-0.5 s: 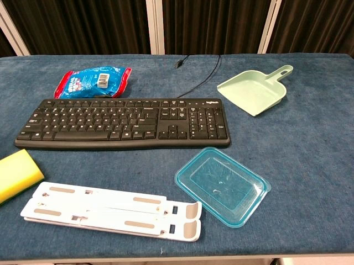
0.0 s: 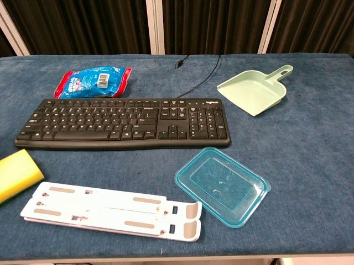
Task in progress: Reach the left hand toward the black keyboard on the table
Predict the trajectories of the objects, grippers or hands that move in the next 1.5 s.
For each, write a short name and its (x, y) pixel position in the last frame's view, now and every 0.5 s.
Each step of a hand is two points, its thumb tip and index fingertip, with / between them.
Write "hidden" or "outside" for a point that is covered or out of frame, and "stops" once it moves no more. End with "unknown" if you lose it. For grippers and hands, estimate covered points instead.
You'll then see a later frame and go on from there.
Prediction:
left robot hand: outside (3, 94)/(34, 94) (15, 108)/(41, 109) (14, 115)/(40, 117)

